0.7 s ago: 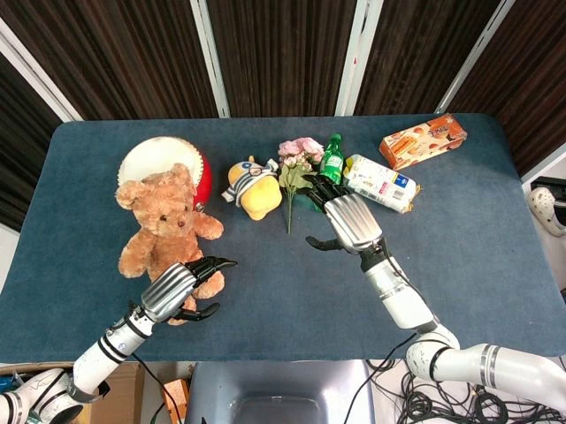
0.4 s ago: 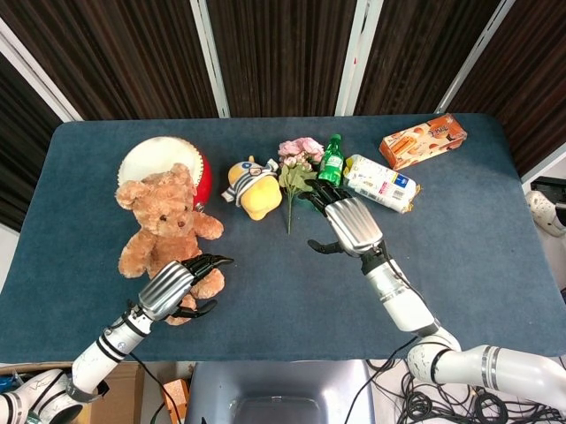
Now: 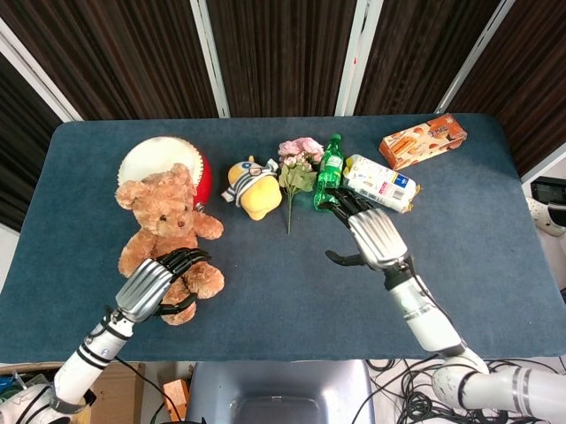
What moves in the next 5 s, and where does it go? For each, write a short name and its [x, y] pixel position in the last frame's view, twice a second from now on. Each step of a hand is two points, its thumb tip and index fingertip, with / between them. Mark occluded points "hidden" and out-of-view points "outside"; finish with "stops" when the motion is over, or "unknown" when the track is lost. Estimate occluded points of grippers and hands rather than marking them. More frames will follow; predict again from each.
left robot hand: [195, 295]/[210, 258] [128, 285]/[126, 249] [111, 281]/[102, 252] [108, 278]/[96, 256] [123, 278]/[110, 256] [139, 278]/[126, 255] [142, 274]/[128, 252] [138, 269]/[124, 249] stops
right robot hand: [326, 253]/[319, 205] [430, 293]/[429, 250] [466, 313]/[468, 268] [479, 326]/[484, 277] [475, 327]/[478, 279] [473, 326]/[475, 278] [472, 325]/[475, 278] [470, 326]/[473, 281] [469, 329]/[470, 284] stops

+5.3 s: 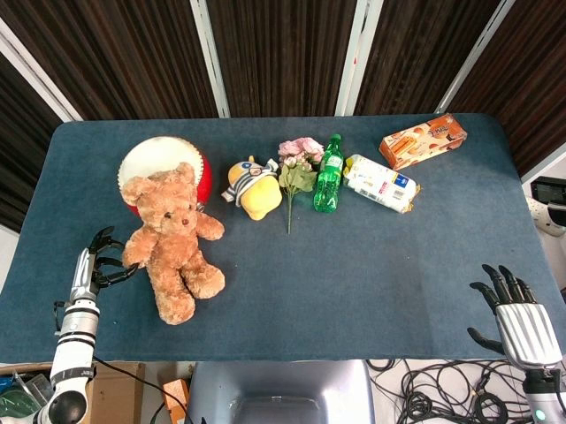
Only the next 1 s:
left robot hand: [138, 264]/[126, 246] [133, 264]/[117, 226] [85, 285]/[67, 232]

